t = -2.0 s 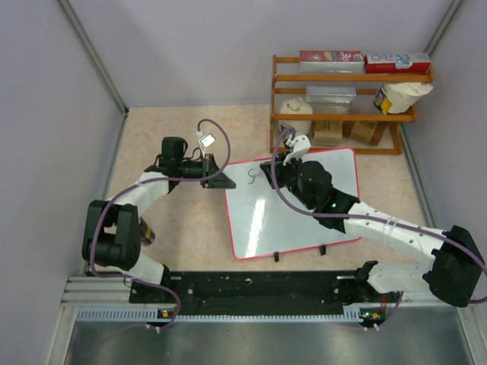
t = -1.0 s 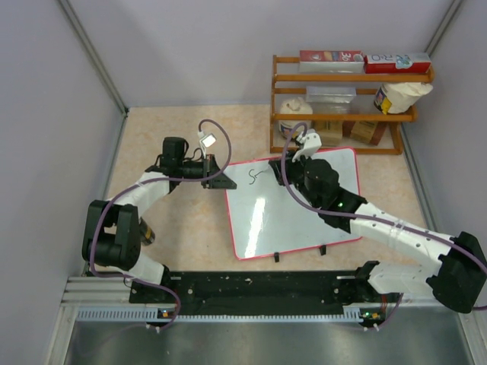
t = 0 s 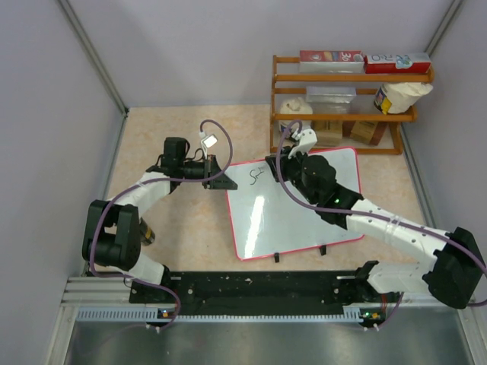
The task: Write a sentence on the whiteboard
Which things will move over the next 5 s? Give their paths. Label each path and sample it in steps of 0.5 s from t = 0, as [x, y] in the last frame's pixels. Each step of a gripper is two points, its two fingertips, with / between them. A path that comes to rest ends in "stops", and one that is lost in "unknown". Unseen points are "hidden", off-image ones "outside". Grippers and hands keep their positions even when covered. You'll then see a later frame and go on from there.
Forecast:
marker pen: [272, 163] [274, 168] [274, 174] [276, 176] [281, 174] [285, 170] [282, 168] [280, 169] [281, 174] stops
robot's right gripper: [268, 156]/[269, 156] [269, 161]/[270, 161] [270, 167]/[271, 167] [272, 170]/[273, 170] [276, 168]/[278, 167] [282, 162]/[283, 162] [277, 158]/[278, 158] [276, 161]/[277, 160] [276, 168]/[277, 168] stops

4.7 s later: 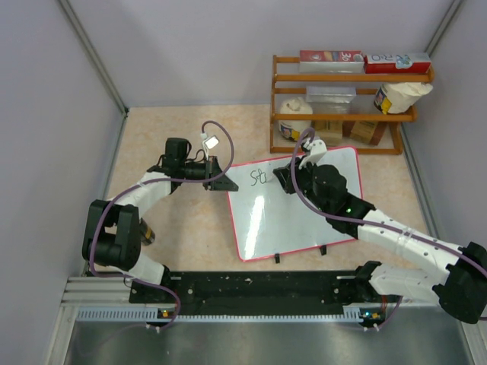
marker pen: [281, 176] [282, 173] [282, 171] [284, 170] [286, 170] [288, 169] [287, 170] [286, 172] [290, 173] [288, 171] [288, 169]
robot's right gripper: [276, 169]/[277, 169] [277, 166]/[278, 166] [278, 162]/[279, 162] [279, 162]/[281, 162] [282, 163]/[283, 163] [284, 162]/[285, 162] [282, 163]/[283, 163] [282, 168]/[283, 168] [286, 167]/[287, 167] [284, 163]/[285, 162] [286, 161]/[287, 161]

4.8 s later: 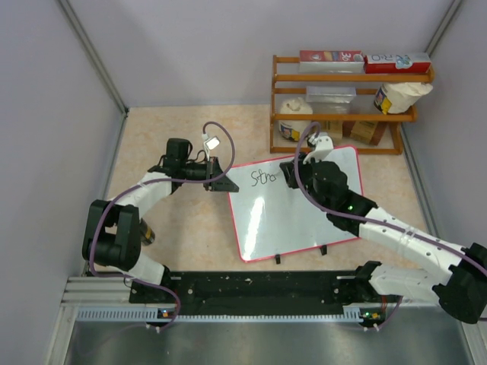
marker pen: [287, 170] [291, 167] [293, 169] [293, 173] [293, 173] [294, 170] [295, 168] [296, 169] [297, 173] [300, 169] [302, 166]
robot's right gripper: [283, 163]/[284, 163] [289, 159]/[290, 159] [288, 161]/[289, 161] [289, 166]/[291, 166] [289, 167]/[290, 167] [290, 164]/[291, 164] [291, 161]/[293, 161] [292, 162]/[294, 162] [294, 167]/[295, 167] [296, 163]/[297, 163] [298, 159]/[299, 159]

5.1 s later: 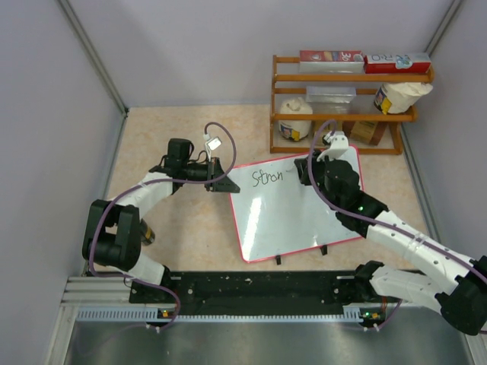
marker pen: [302, 166] [298, 169] [300, 173] [301, 169] [301, 167] [302, 172] [302, 178] [300, 182] [302, 177] [314, 165] [317, 165]
robot's right gripper: [298, 159]/[299, 159] [294, 162]/[296, 162] [296, 167]/[298, 166] [297, 162]/[298, 162] [297, 161]/[298, 161] [298, 165]/[300, 165] [299, 172]/[300, 171] [295, 176]/[296, 176] [297, 171]/[298, 171] [315, 157]/[317, 157] [314, 158]/[315, 158]

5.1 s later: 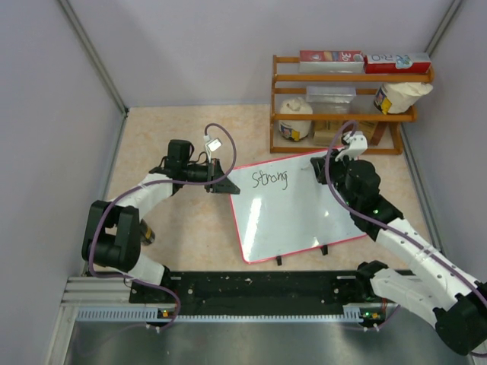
marker pen: [317, 164] [317, 168] [317, 171] [319, 171] [321, 171] [323, 170] [322, 166] [325, 165] [328, 165] [330, 164] [330, 161]
robot's right gripper: [314, 158]/[315, 158] [314, 165]/[316, 165] [314, 164]/[315, 164] [317, 159]/[318, 159] [318, 160]/[319, 160] [320, 164]/[321, 164] [318, 157]/[319, 157] [324, 157]/[325, 157] [325, 165]/[327, 165] [327, 159]/[329, 159] [327, 155]/[328, 155]

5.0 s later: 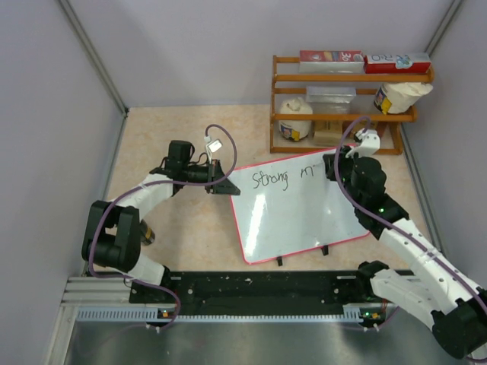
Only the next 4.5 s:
marker pen: [330, 161] [330, 165] [331, 169] [331, 163] [329, 158] [331, 158] [334, 160] [335, 165] [336, 169] [336, 170]
robot's right gripper: [327, 155]/[328, 155] [328, 159]/[329, 159] [328, 164]/[329, 164] [330, 152]/[331, 152] [326, 151]/[327, 151] [329, 152]/[330, 152] [331, 153]/[333, 153] [331, 158]/[333, 158] [333, 164]/[334, 164] [332, 163]/[333, 163]

